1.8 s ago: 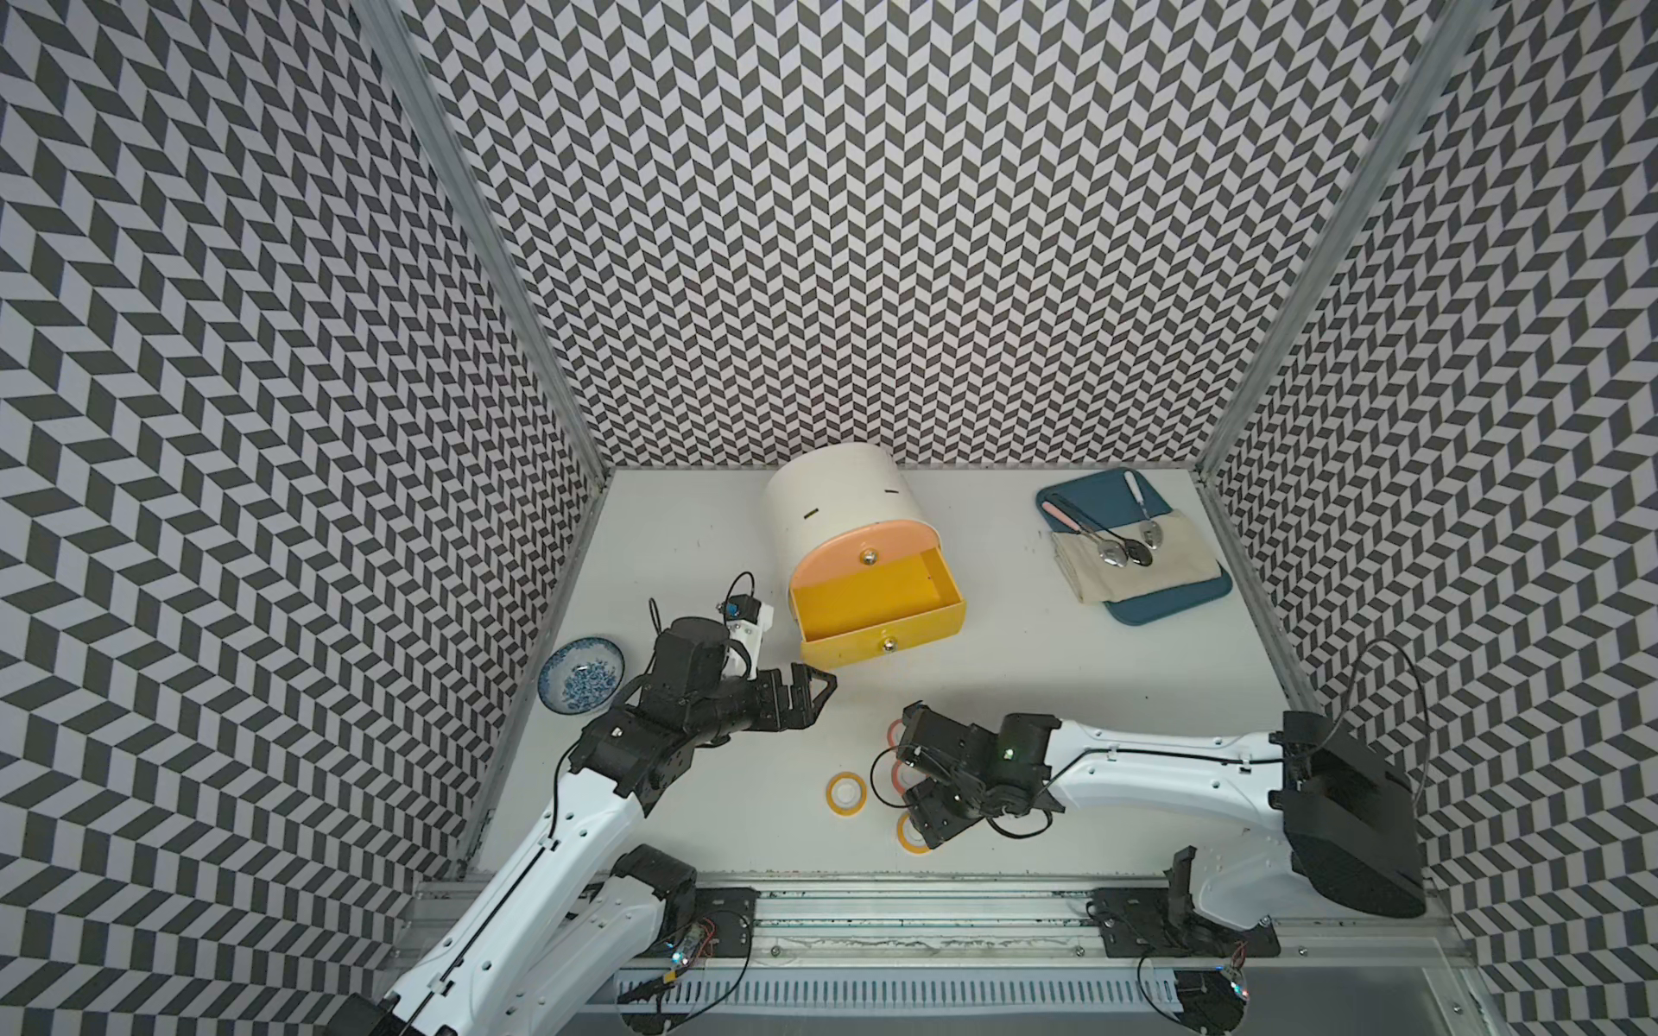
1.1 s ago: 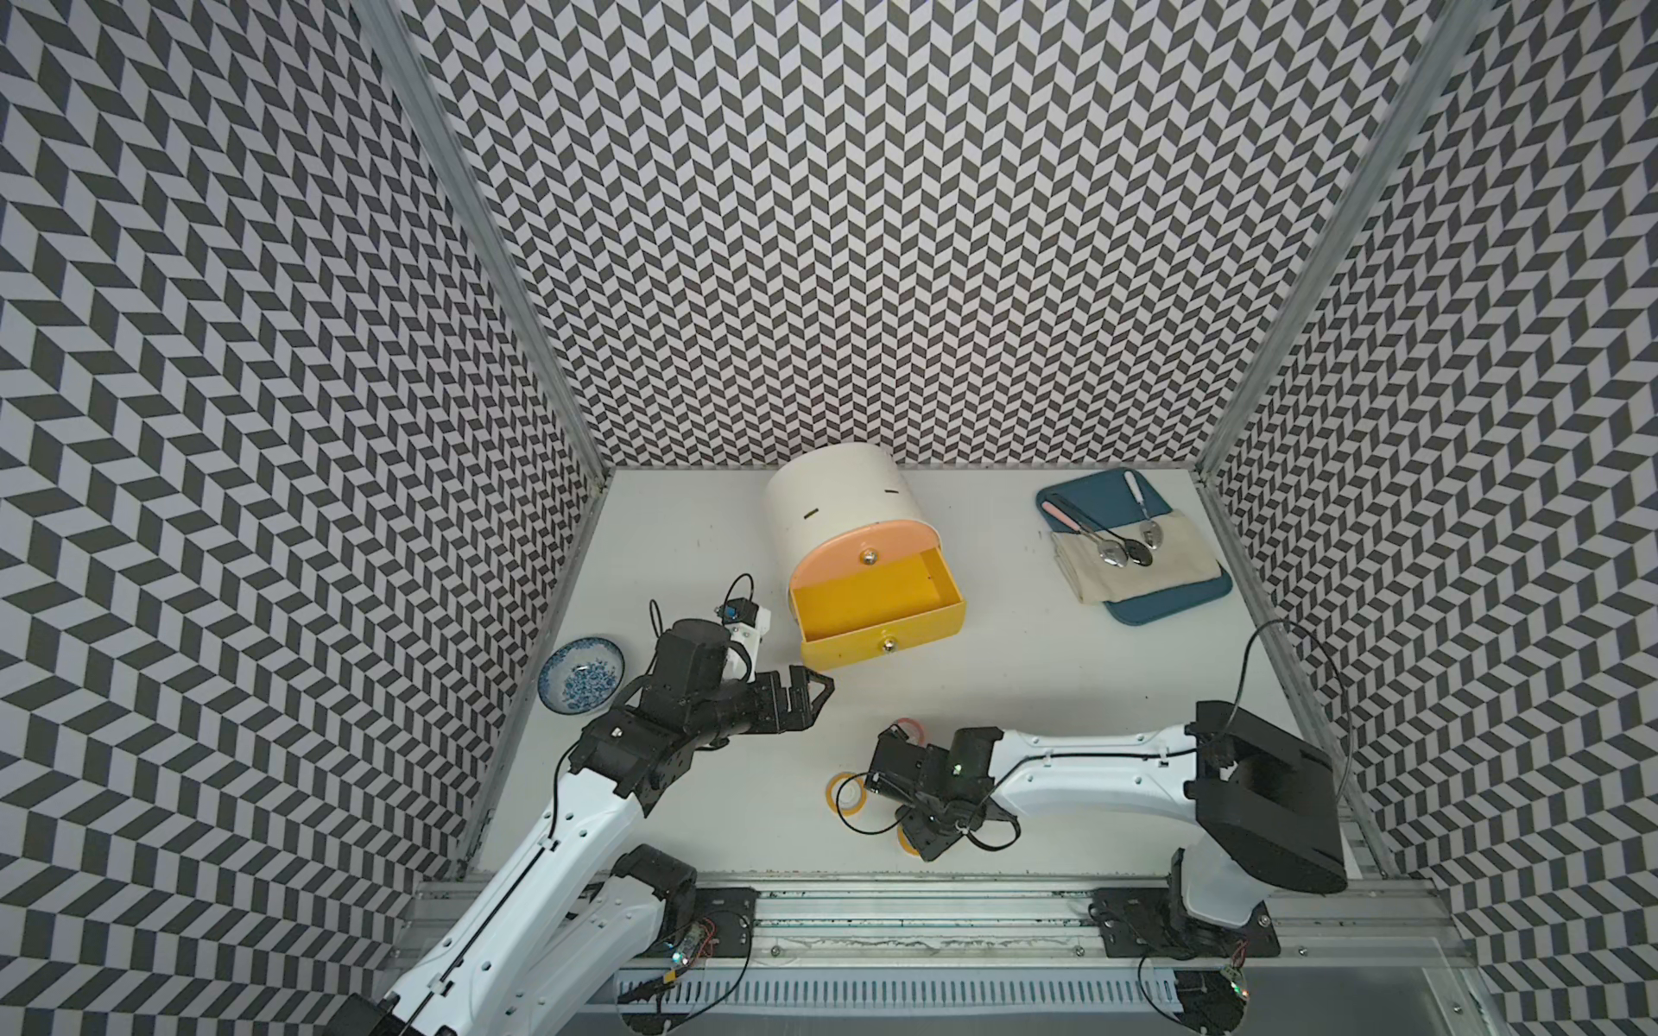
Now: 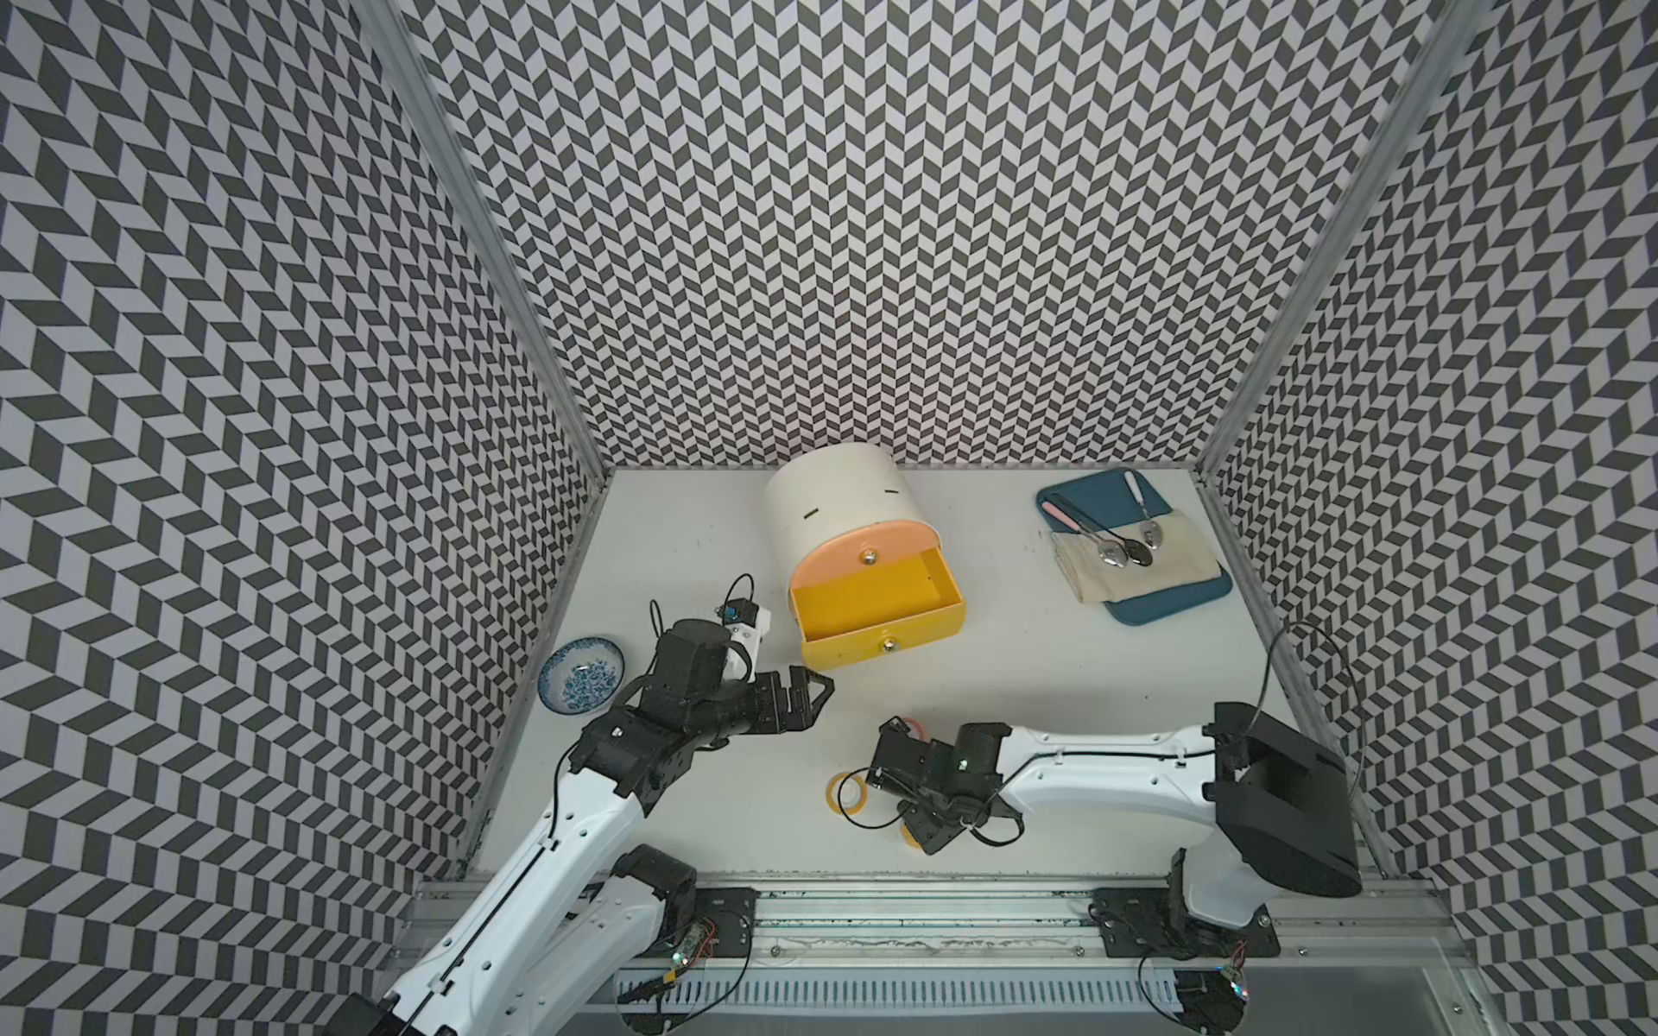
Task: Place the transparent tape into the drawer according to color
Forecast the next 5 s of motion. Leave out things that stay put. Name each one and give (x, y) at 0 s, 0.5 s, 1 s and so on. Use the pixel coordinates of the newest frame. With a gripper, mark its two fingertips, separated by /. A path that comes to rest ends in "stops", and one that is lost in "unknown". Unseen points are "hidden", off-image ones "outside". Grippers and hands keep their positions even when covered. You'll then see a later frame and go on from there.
yellow tape ring: (917, 834) (925, 738) (922, 636) (909, 580) hidden hidden hidden (904, 611) stops
robot's left gripper: (776, 690)/(832, 686) (788, 700)/(845, 699) (802, 728)/(861, 726) (793, 738)/(851, 729) (794, 745)/(853, 737) (801, 766)/(862, 765) (809, 776)/(858, 780) (815, 785)/(851, 790) stops
robot's right gripper: (928, 819)/(938, 812) (934, 738)/(944, 734) (935, 619)/(946, 616) (918, 575)/(928, 573) (895, 583)/(937, 572) (895, 613)/(956, 595) (933, 681)/(992, 661) (959, 722)/(1016, 703) (962, 726)/(1019, 708) stops

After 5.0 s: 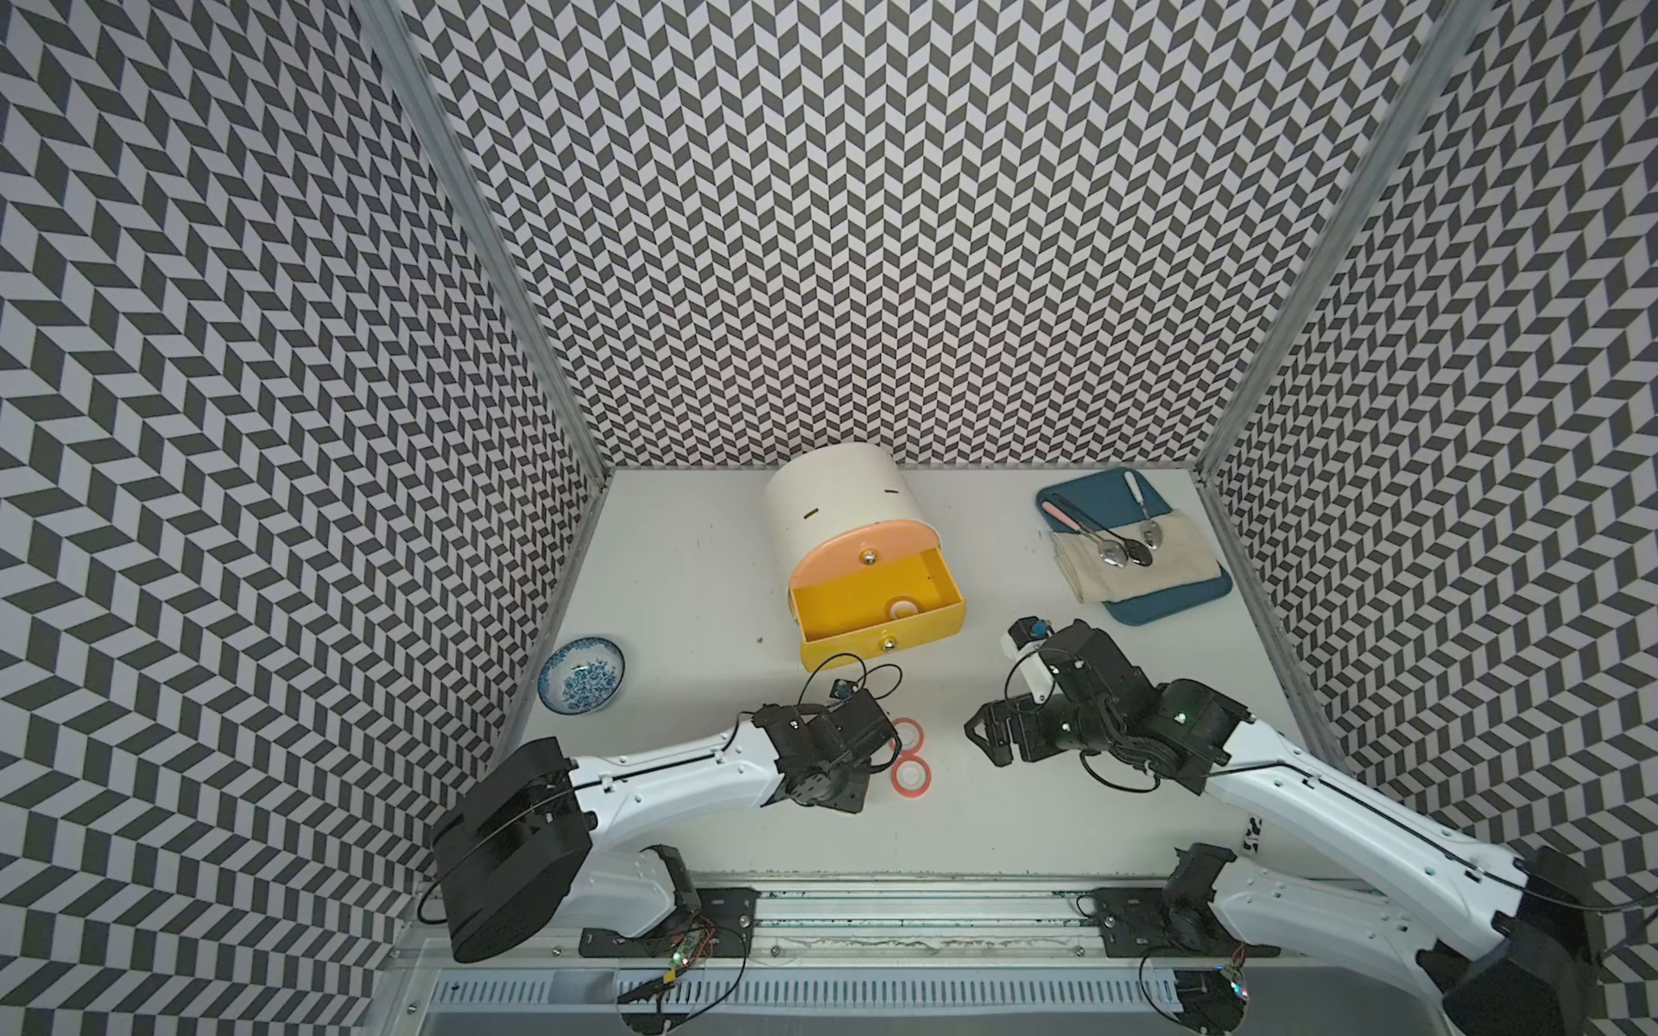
yellow tape ring: hidden hidden hidden (858, 787) (871, 749) (873, 650) hidden hidden hidden (845, 627) (845, 627)
robot's left gripper: (823, 779)/(855, 786) (820, 783)/(845, 790) (832, 784)/(842, 788) (835, 783)/(845, 787) (848, 742)/(859, 744) (853, 641)/(864, 642) (820, 581)/(832, 581) (815, 596)/(846, 599) (801, 581)/(861, 586) (765, 520)/(831, 514) (782, 522)/(836, 515)
robot's right gripper: (967, 732)/(1024, 715) (968, 735)/(1025, 718) (968, 738)/(1026, 721) (968, 738)/(1026, 722) (970, 733)/(1029, 719) (971, 727)/(1030, 716) (970, 722)/(1028, 713) (962, 720)/(1019, 711) (943, 708)/(997, 695) (913, 685)/(967, 669) (898, 670)/(944, 656)

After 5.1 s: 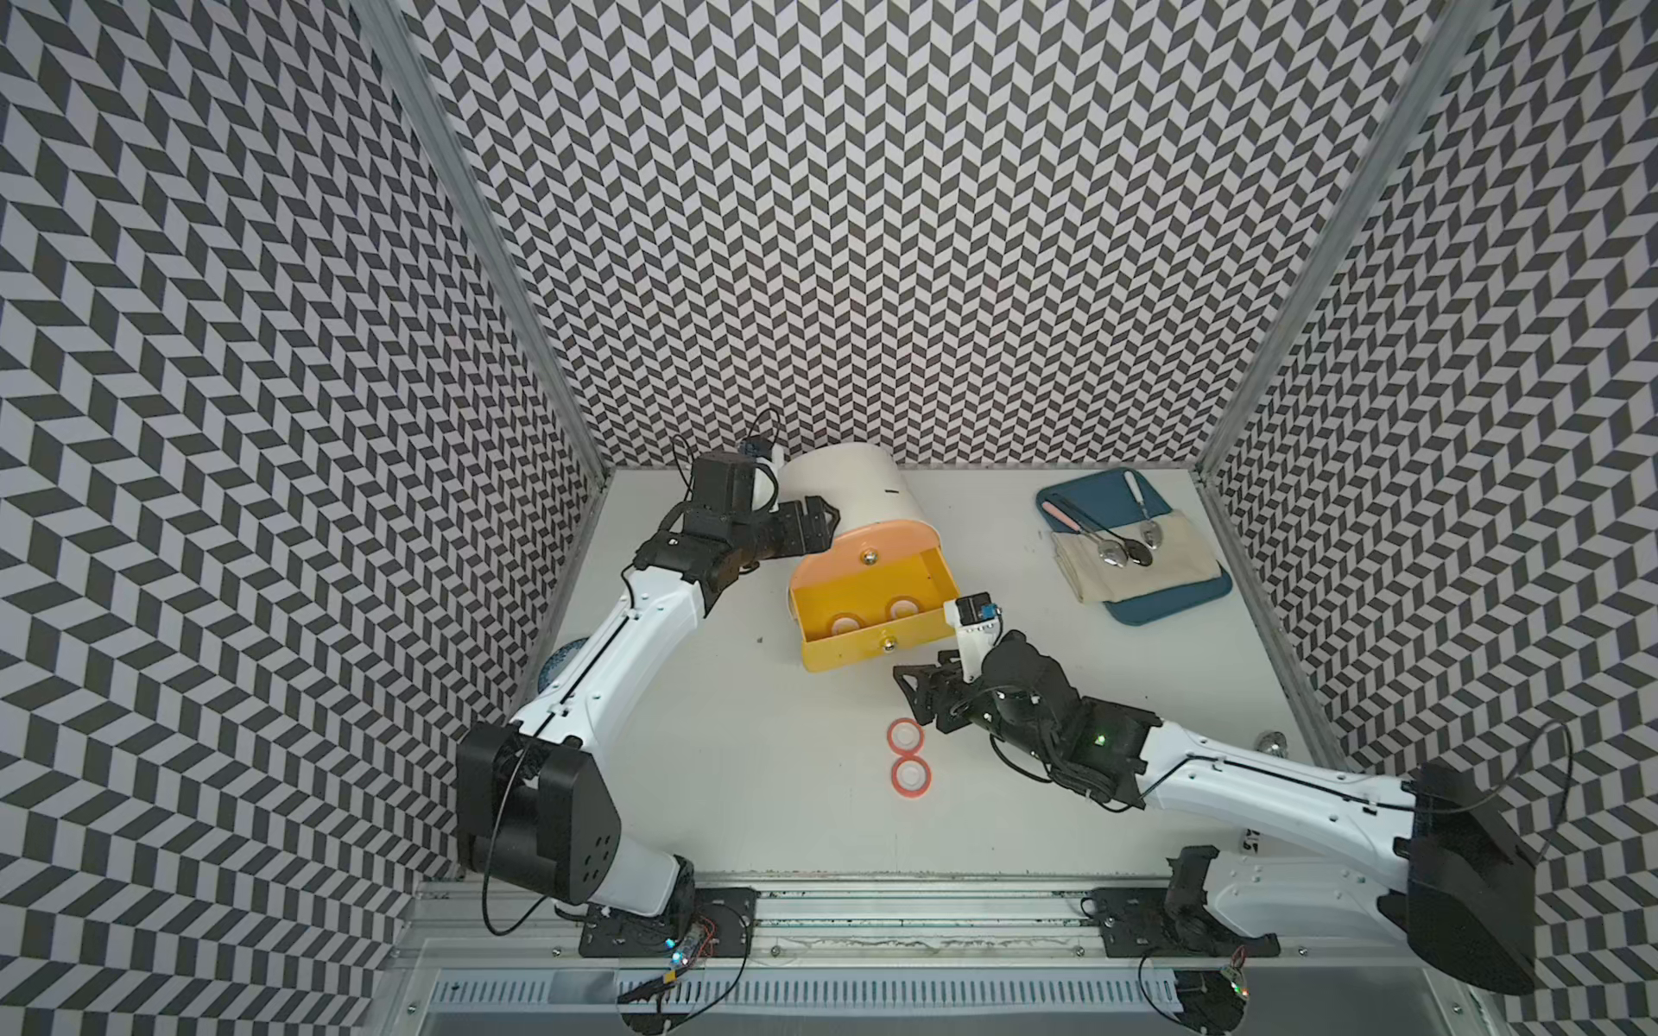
yellow tape ring: (845, 627) (845, 627) (842, 622) (840, 618) (837, 606) (833, 593) hidden hidden hidden hidden hidden
robot's right gripper: (894, 673)/(937, 659) (889, 678)/(914, 670) (875, 654)/(892, 649) (874, 636)/(890, 632) (870, 615)/(886, 613) (873, 588)/(884, 586) (866, 579)/(877, 577) (861, 575)/(873, 573) (873, 623)/(900, 618) (863, 626)/(889, 623) (854, 614)/(877, 612)

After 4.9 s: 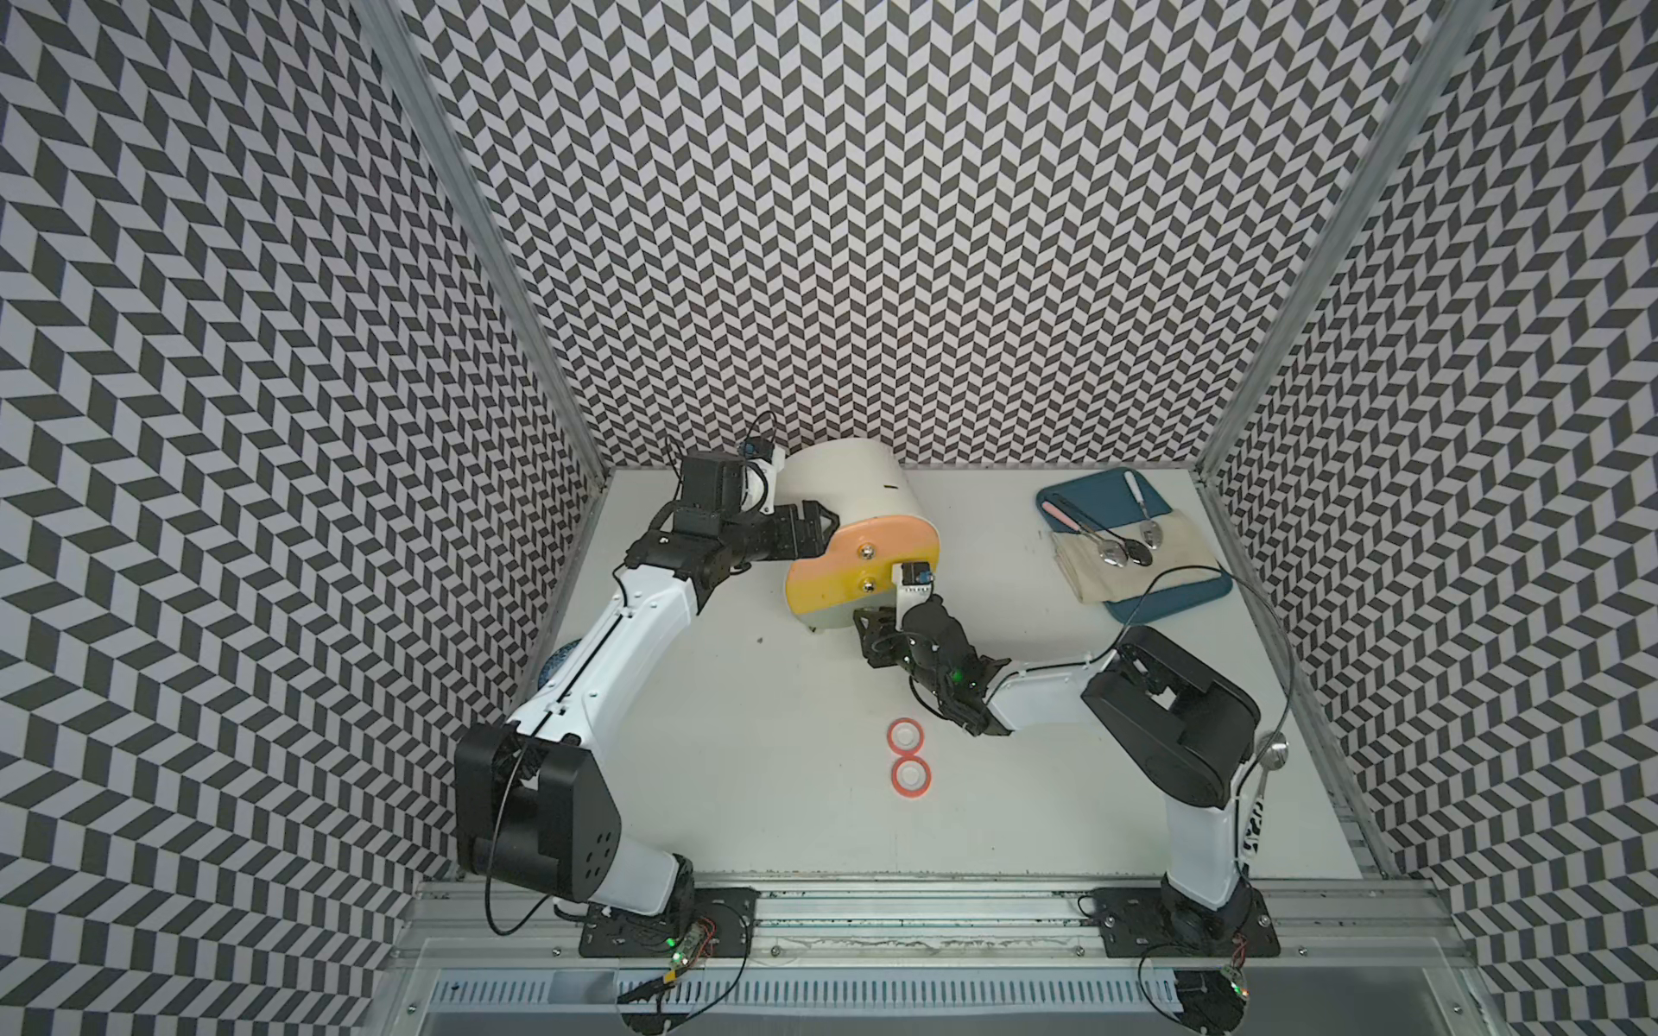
robot's left gripper: (787, 525)/(838, 521) (786, 526)/(837, 522) (785, 526)/(836, 522) (785, 526)/(836, 522) (786, 526)/(836, 522) (786, 526)/(837, 522) (780, 536)/(834, 532) (760, 579)/(814, 576) (752, 604)/(805, 600) stops
robot's right gripper: (855, 613)/(879, 611) (856, 614)/(873, 613) (857, 614)/(869, 613) (860, 628)/(872, 628) (873, 663)/(884, 662) (862, 677)/(897, 671) (884, 726)/(920, 710) (908, 763)/(935, 745) (913, 777)/(935, 760) (912, 780)/(930, 765) (917, 779)/(925, 771)

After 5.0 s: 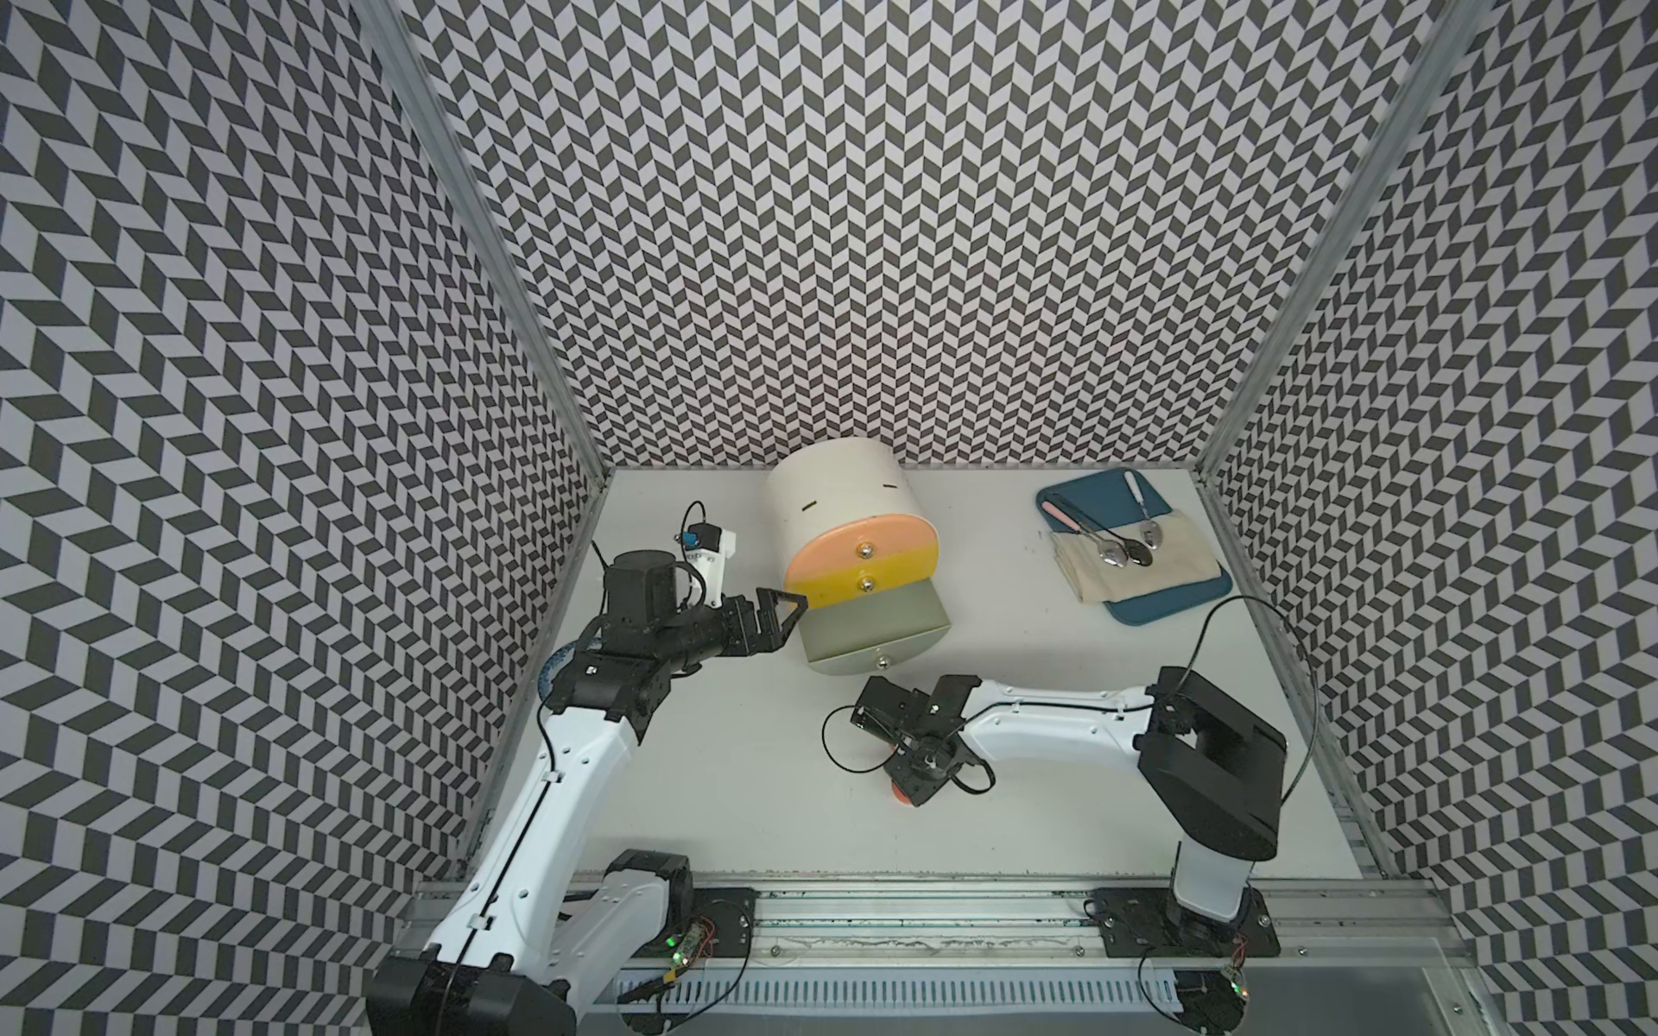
red tape ring: (909, 782) (912, 780) (896, 717) (881, 626) (885, 613) (874, 633) stops
robot's left gripper: (752, 606)/(804, 601) (751, 606)/(803, 602) (750, 616)/(802, 610) (751, 634)/(802, 627) (750, 633)/(801, 626) (749, 632)/(800, 625) (749, 632)/(800, 625) (747, 636)/(798, 628) stops
robot's right gripper: (917, 779)/(925, 771) (920, 772)/(928, 765) (901, 703)/(911, 697) (887, 611)/(897, 608) (890, 600)/(900, 598) (879, 608)/(906, 600) (881, 669)/(922, 648) (883, 766)/(919, 727) (884, 768)/(910, 736) stops

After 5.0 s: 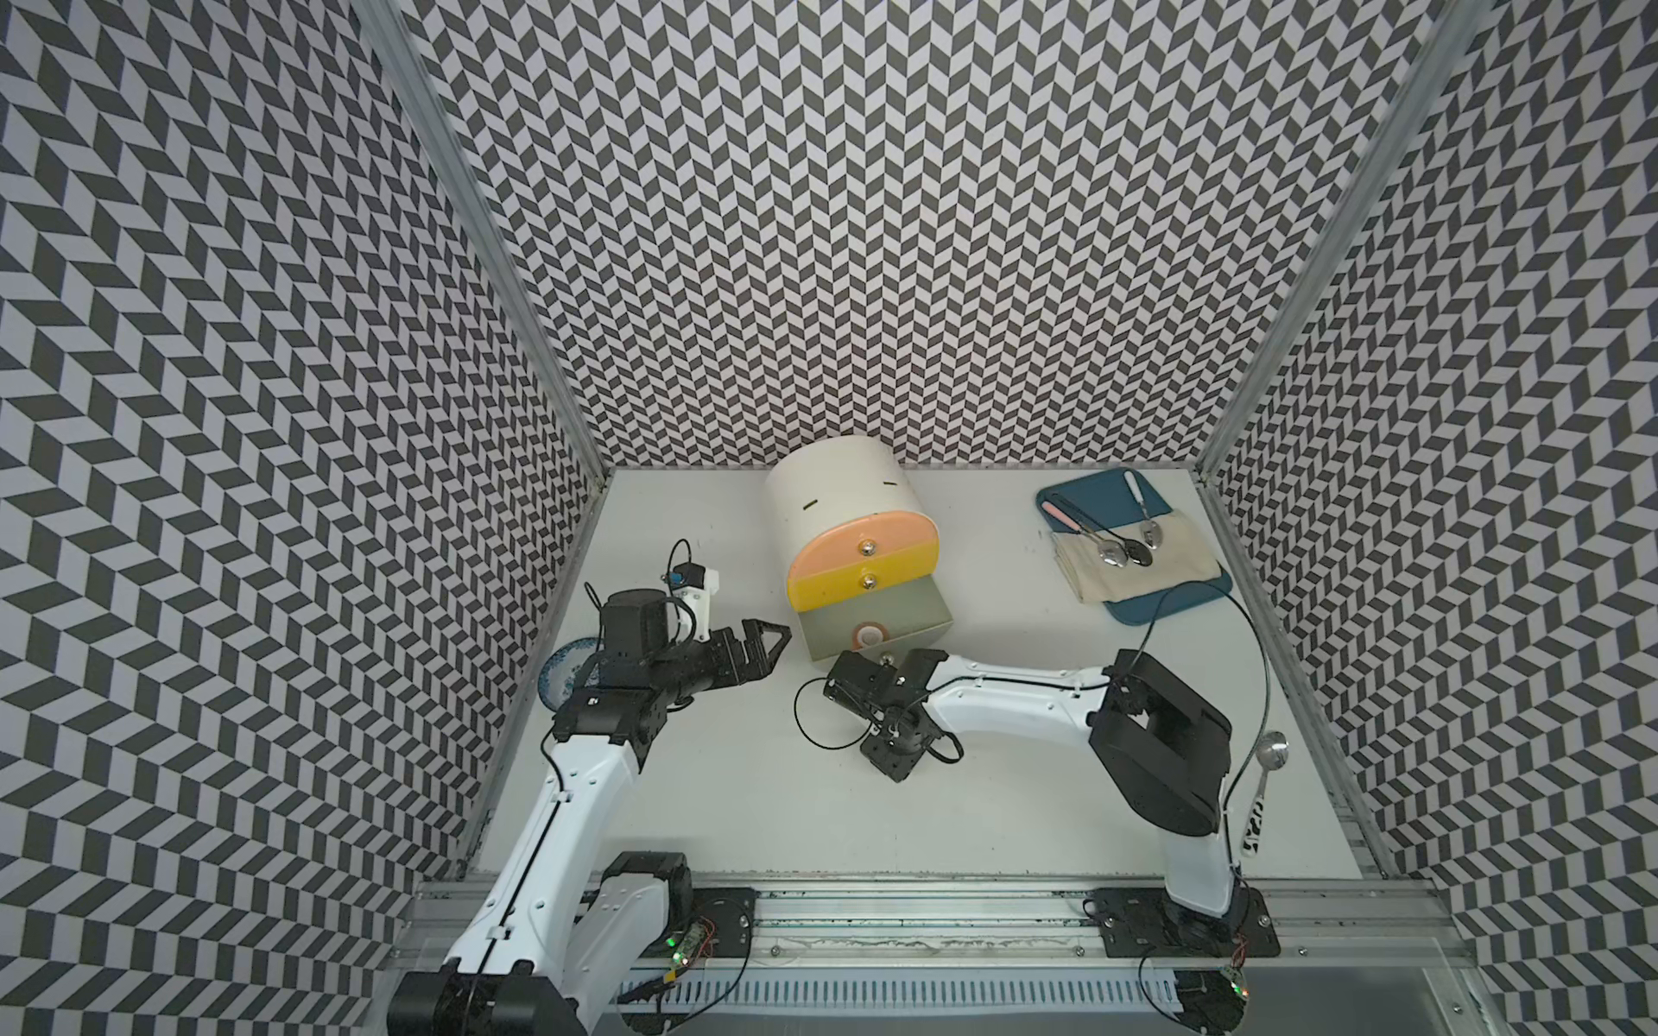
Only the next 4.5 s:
robot's left gripper: (737, 643)/(788, 632) (738, 643)/(788, 632) (738, 643)/(788, 632) (738, 643)/(788, 632) (738, 643)/(788, 632) (738, 643)/(788, 632) (738, 643)/(788, 631) (732, 570)/(783, 558) (757, 513)/(809, 501) (776, 507)/(827, 497)
robot's right gripper: (890, 761)/(906, 741) (894, 754)/(901, 746) (894, 752)/(900, 744) (895, 717)/(902, 710) (879, 647)/(887, 641) (855, 616)/(863, 612) (835, 622)/(863, 606) (849, 654)/(901, 624) (870, 691)/(921, 666) (877, 689)/(917, 672)

